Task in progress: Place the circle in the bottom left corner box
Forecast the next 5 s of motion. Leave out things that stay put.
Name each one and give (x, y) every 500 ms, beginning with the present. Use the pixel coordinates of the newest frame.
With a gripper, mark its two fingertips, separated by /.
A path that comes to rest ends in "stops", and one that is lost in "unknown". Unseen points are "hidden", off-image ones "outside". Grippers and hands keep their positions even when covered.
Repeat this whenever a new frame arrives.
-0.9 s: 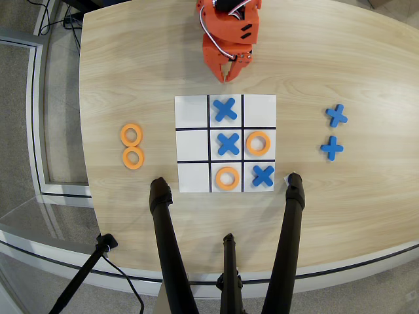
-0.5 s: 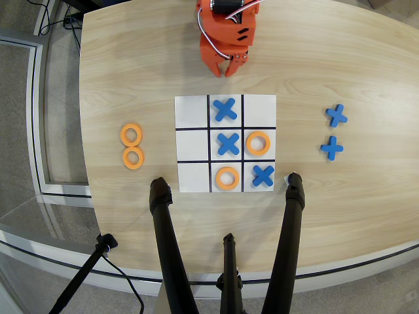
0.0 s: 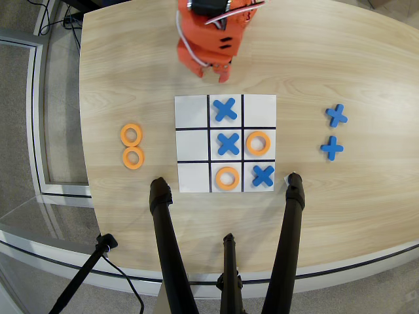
orange ring: (131, 135) (131, 135) hidden hidden hidden hidden hidden hidden hidden hidden (232, 92)
gripper: (204, 77)/(216, 80) (159, 124)/(173, 132) (138, 135)/(149, 143) (131, 136)/(142, 144) (132, 135)/(143, 143) (132, 132)/(143, 140) (130, 107)/(141, 114) (129, 96)/(132, 97) (129, 94)/(130, 95) (131, 118)/(133, 119) (212, 102)/(215, 103)

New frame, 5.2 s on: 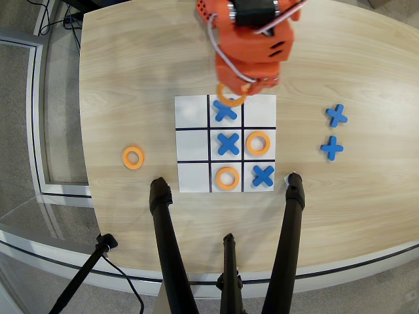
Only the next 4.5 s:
orange ring: (232, 92) (268, 101) (258, 105) (259, 103) (258, 107) stops
gripper: (243, 93)/(246, 93) (277, 101)/(279, 101) (266, 104)/(268, 104) (266, 103)/(268, 102) (267, 106)/(269, 106) (264, 108)/(272, 107) (271, 123)/(290, 122) (242, 76)/(260, 74) (225, 78)/(225, 78) (174, 46)/(174, 46)

